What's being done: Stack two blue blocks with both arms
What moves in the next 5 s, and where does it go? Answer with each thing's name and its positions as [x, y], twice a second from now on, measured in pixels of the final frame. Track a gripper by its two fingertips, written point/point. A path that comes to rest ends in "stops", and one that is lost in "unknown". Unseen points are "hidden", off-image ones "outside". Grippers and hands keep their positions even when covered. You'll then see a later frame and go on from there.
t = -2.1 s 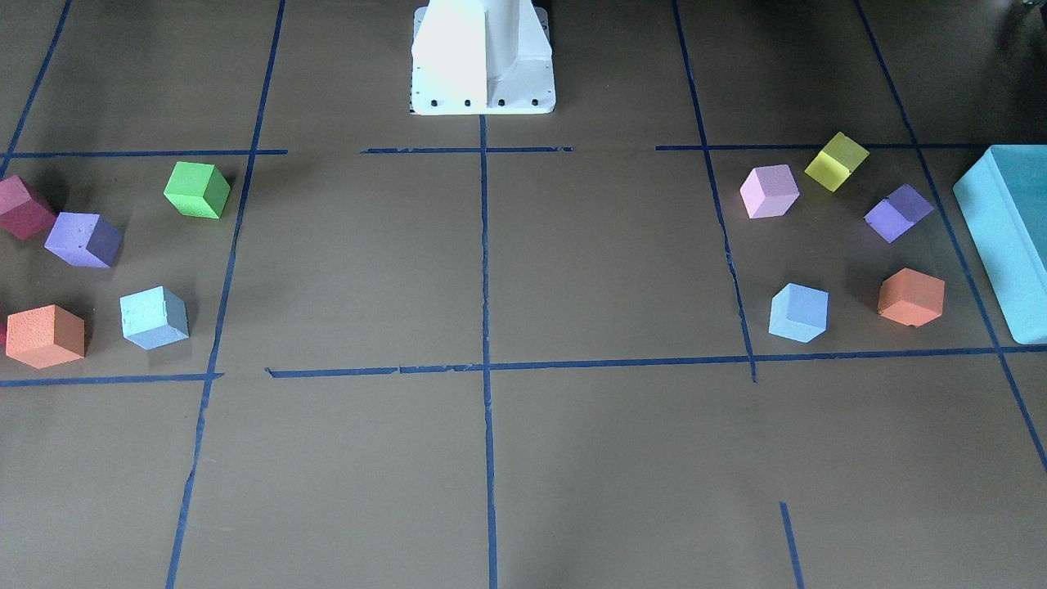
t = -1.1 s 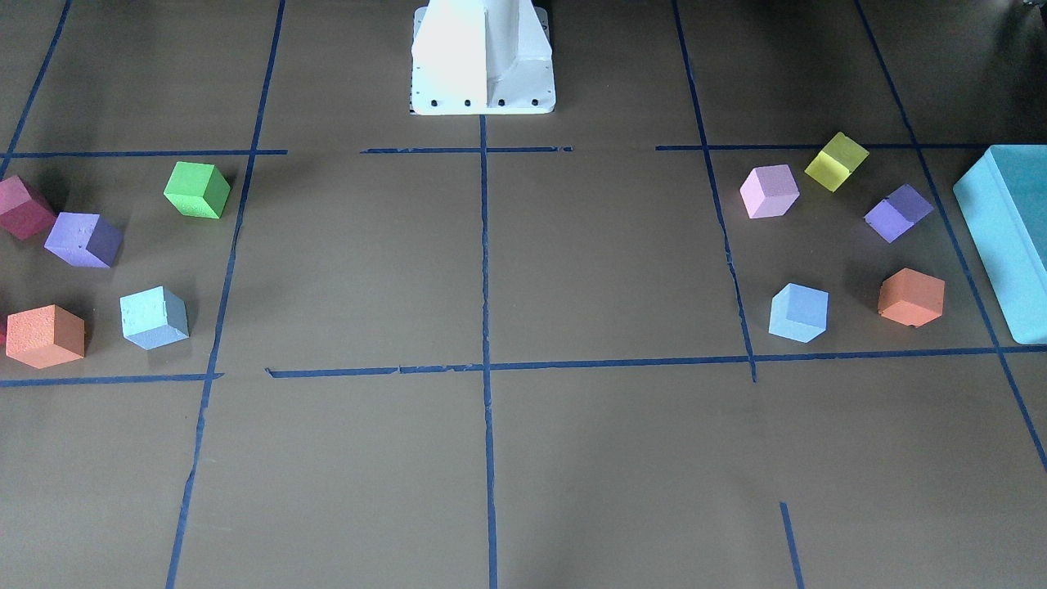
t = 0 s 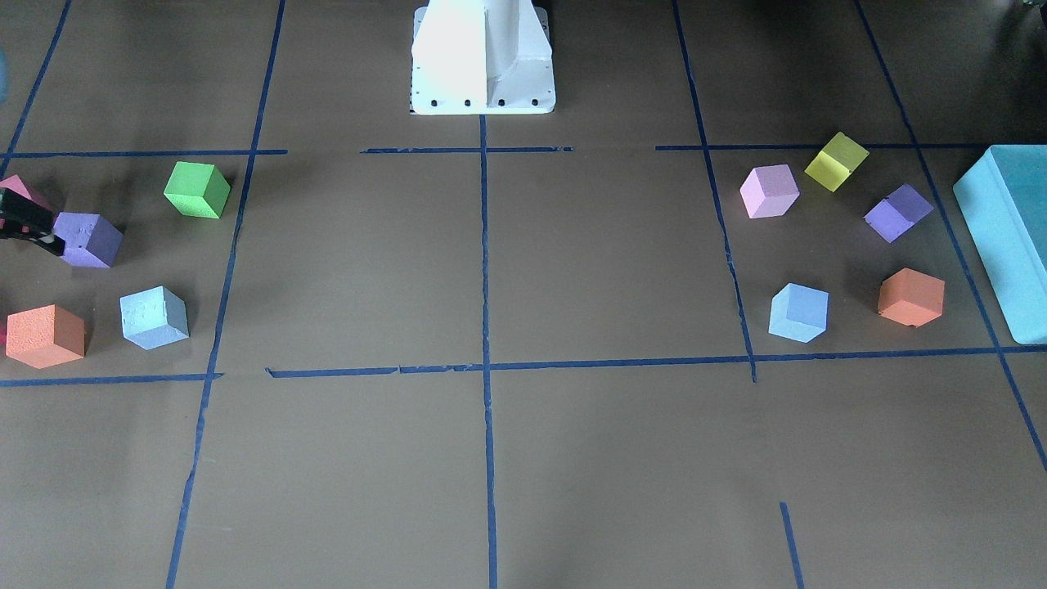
light blue block: [154, 317] [154, 317] [154, 317] [173, 315] [278, 301] [383, 287] [478, 275] hidden hidden [484, 278] [484, 278]
robot's left gripper: outside outside outside outside outside outside outside outside outside outside outside/[1040, 173]
robot's right gripper: [102, 261]/[34, 276] [176, 302]/[109, 320] [190, 316]/[127, 337] [184, 322]/[137, 338] [249, 313]/[210, 325] [441, 287]/[402, 291] [498, 287]/[463, 287] [500, 292]/[466, 291] [501, 291]/[467, 291] [516, 280]/[460, 284] [447, 235]/[384, 244]

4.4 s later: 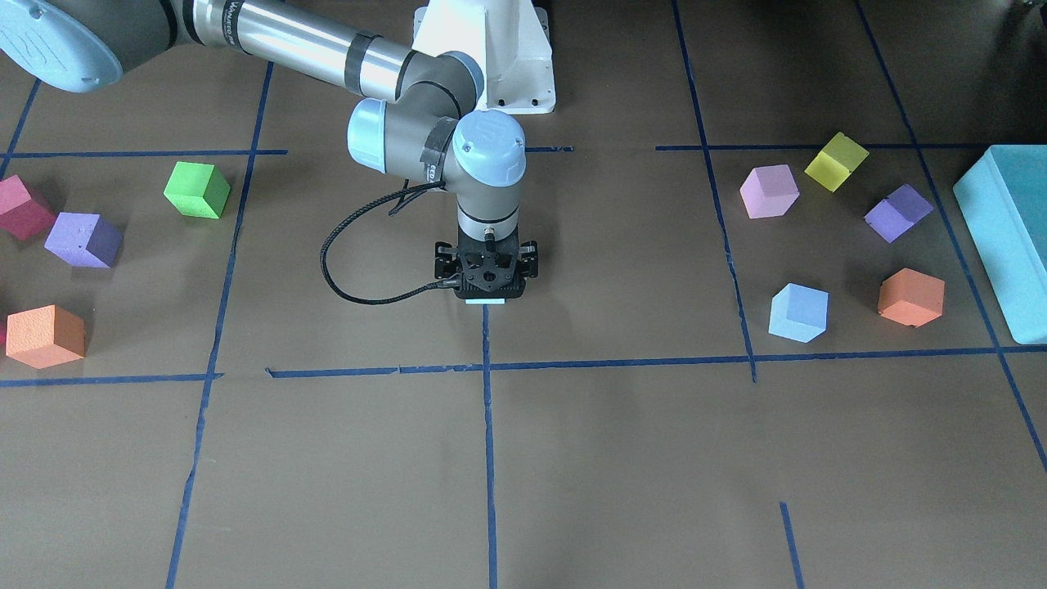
robot's left gripper: outside outside [992, 232]/[934, 213] [852, 297]/[794, 275] [824, 313]/[766, 294] [825, 319]/[767, 303] [828, 321]/[771, 306] [826, 325]/[771, 312] [811, 328]/[775, 319] [738, 310]/[702, 304] [533, 267]/[497, 265]
robot's right gripper: [514, 285]/[459, 287] [476, 245]/[415, 254] [338, 244]/[270, 250] [188, 252]/[117, 259] [158, 251]/[86, 259] [158, 253]/[86, 262] [160, 253]/[88, 262] [160, 253]/[89, 262] [160, 252]/[88, 261] [149, 252]/[77, 260] [111, 251]/[38, 258]

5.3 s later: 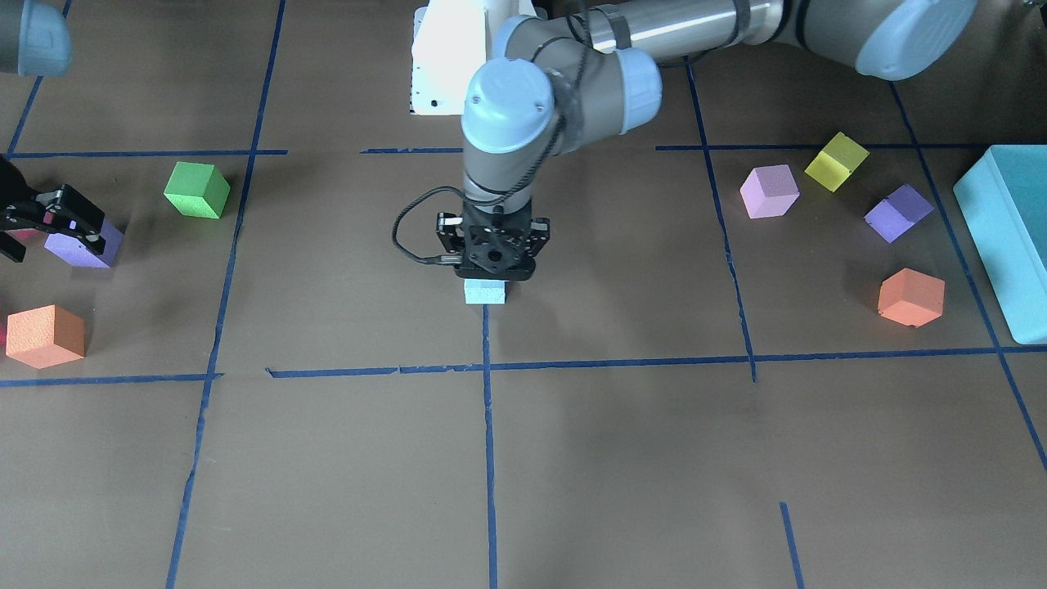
robot's left gripper: [498, 265]/[462, 263] [505, 274]/[470, 274] [504, 278]/[469, 279] [501, 273]/[466, 274] [503, 271]/[463, 272] [509, 264]/[449, 265] [561, 230]/[491, 226] [742, 226]/[670, 214] [1000, 236]/[925, 218] outside outside
robot's right gripper: [91, 247]/[18, 254] [89, 247]/[16, 254] [89, 248]/[16, 254] [90, 248]/[17, 254] [91, 248]/[18, 254] [91, 248]/[18, 255] [89, 248]/[16, 254] [40, 251]/outside outside outside outside

